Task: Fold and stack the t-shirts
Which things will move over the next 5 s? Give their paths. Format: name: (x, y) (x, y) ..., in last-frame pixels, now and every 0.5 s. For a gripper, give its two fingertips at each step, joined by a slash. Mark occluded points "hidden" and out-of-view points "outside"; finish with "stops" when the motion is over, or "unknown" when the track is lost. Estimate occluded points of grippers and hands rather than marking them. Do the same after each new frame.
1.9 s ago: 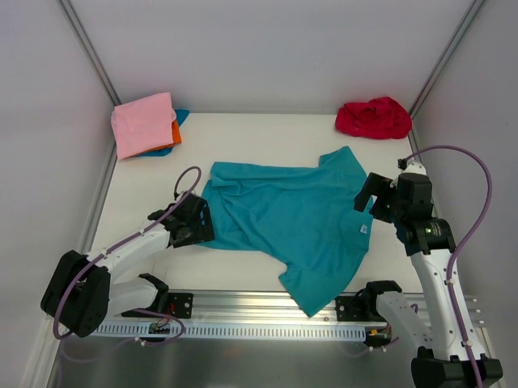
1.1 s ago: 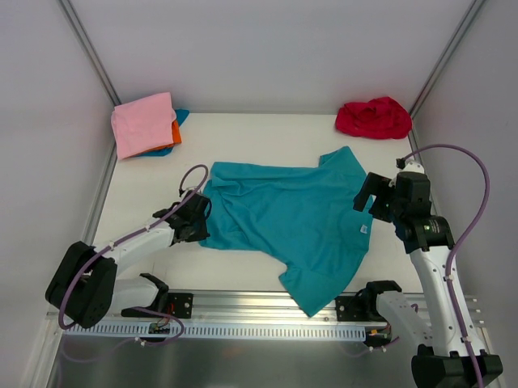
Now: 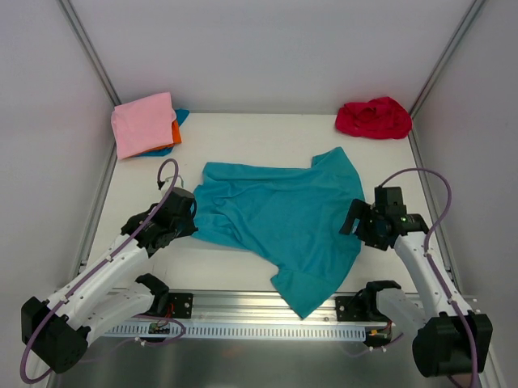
robot's left gripper: (190, 224)/(190, 224) (191, 223)/(191, 223) (191, 223)/(192, 222) (190, 221)/(191, 221) (183, 222)/(184, 222) (177, 225)/(178, 225) (181, 224)/(181, 223) (183, 222)/(184, 222) stops
robot's right gripper: (341, 232)/(365, 242) (335, 246)/(357, 257) (336, 246)/(352, 255) (347, 251)/(347, 251) (369, 229)/(369, 229) (364, 225)/(383, 234) (331, 248)/(355, 257) (323, 274)/(347, 282) (325, 277)/(348, 286) (324, 274)/(346, 282) (319, 259)/(341, 267)

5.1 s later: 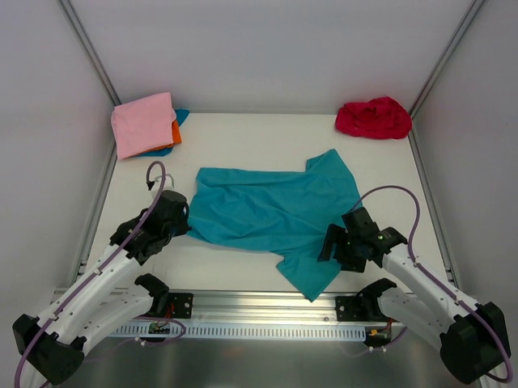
robot's left gripper: (183, 220)/(184, 220) (183, 220)/(184, 220) (183, 220)/(184, 220) (181, 222)/(182, 221) (177, 224)/(178, 224) (177, 224)/(178, 224) (177, 224)/(178, 224) (170, 225)/(185, 222) (167, 219)/(195, 214) (187, 216)/(210, 215) (193, 219)/(215, 219)
robot's right gripper: (319, 259)/(341, 267) (323, 260)/(346, 268) (337, 268)/(341, 269) (346, 254)/(346, 254) (360, 241)/(360, 241) (361, 245)/(361, 245) (369, 246)/(369, 246) (368, 254)/(379, 257) (358, 223)/(377, 227) (335, 162)/(348, 166) (322, 165)/(333, 170)

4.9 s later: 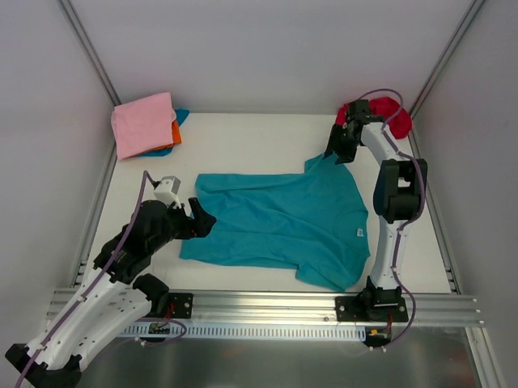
robot's left gripper: (192, 218)/(214, 218) (193, 218)/(216, 218) (192, 217)/(215, 217) (189, 216)/(212, 216) (188, 215)/(211, 216) (188, 216)/(212, 216) (186, 216)/(210, 216) (182, 214)/(207, 214) (187, 208)/(211, 206) (199, 189)/(220, 187) (202, 176)/(222, 174)
robot's right gripper: (325, 158)/(336, 162) (322, 178)/(333, 183) (326, 201)/(338, 207) (341, 165)/(353, 171) (354, 178)/(364, 184) (347, 184)/(360, 192) (351, 188)/(351, 188) (359, 175)/(359, 175) (358, 175)/(358, 175) (357, 177)/(357, 177) (356, 179)/(356, 179)

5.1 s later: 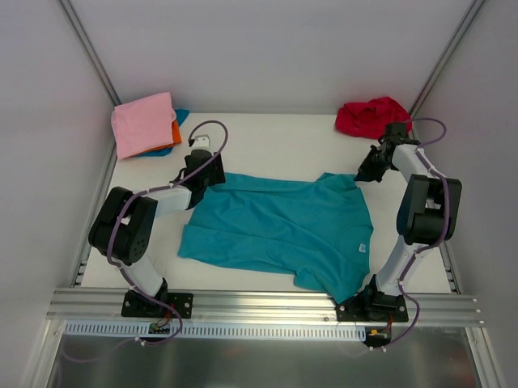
teal t-shirt: (284, 229) (284, 229) (284, 229) (284, 229) (284, 226) (283, 219) (283, 213) (283, 201) (287, 181) (291, 167) (283, 209)
robot's left gripper: (204, 172)/(220, 171) (202, 170)/(217, 168) (198, 175)/(212, 172) (209, 176)/(211, 176) (208, 172)/(209, 172) (205, 151)/(205, 151) (198, 154)/(199, 153) (195, 146)/(195, 146) (188, 128)/(189, 128) (165, 130)/(166, 130) (129, 173)/(130, 173)
robot's right gripper: (356, 179)/(356, 179) (356, 180)/(356, 180) (356, 180)/(356, 180) (356, 180)/(356, 180) (356, 178)/(356, 178) (362, 152)/(362, 152) (363, 150)/(363, 150) (365, 143)/(365, 143) (378, 118)/(378, 118) (399, 122)/(399, 122) (425, 180)/(425, 180)

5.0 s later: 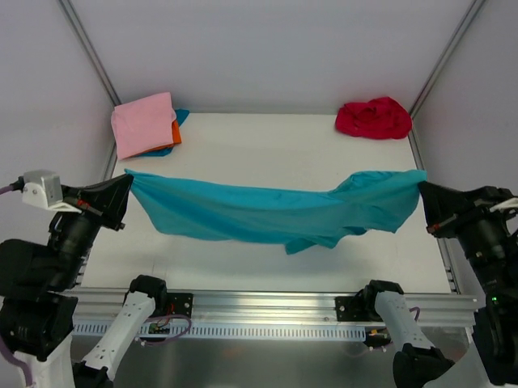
teal t-shirt: (283, 209) (287, 248) (293, 196) (293, 154) (275, 180) (286, 212) (290, 205) (295, 197) stops
robot's left gripper: (129, 173)/(130, 173) (112, 180)/(113, 181) (153, 140)/(154, 140) (142, 128)/(143, 128) (116, 152)/(118, 152) (123, 149)/(124, 149) (184, 143)/(185, 143) (204, 146)/(205, 146) (176, 146)/(204, 142) (177, 174)/(202, 167) (194, 217)/(217, 207)
robot's right gripper: (425, 180)/(425, 180) (451, 178)/(451, 178) (410, 106)/(410, 106) (428, 95)/(428, 95) (452, 125)/(452, 125) (444, 111)/(444, 111) (382, 119)/(382, 119) (362, 126)/(362, 126) (354, 116)/(377, 128) (347, 167)/(370, 179) (339, 208)/(362, 220)

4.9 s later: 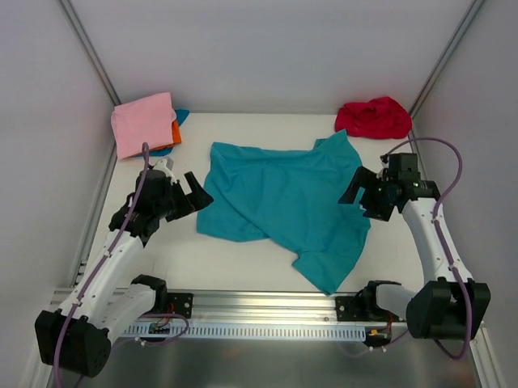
robot's left gripper: (189, 208)/(212, 199) (203, 236)/(226, 227) (196, 237)/(221, 229) (186, 237)/(211, 229) (207, 226)/(208, 226) (207, 226)/(208, 226) (208, 227)/(209, 226) (209, 227)/(210, 227) (202, 226)/(203, 225) (191, 230)/(192, 229) (171, 233)/(199, 224)
robot's right gripper: (340, 201)/(364, 213) (336, 218)/(359, 230) (336, 217)/(358, 228) (336, 216)/(358, 227) (338, 215)/(359, 226) (344, 210)/(364, 221) (344, 212)/(358, 221) (349, 217)/(350, 217) (359, 218)/(359, 218) (364, 219)/(364, 219) (358, 198)/(384, 210)

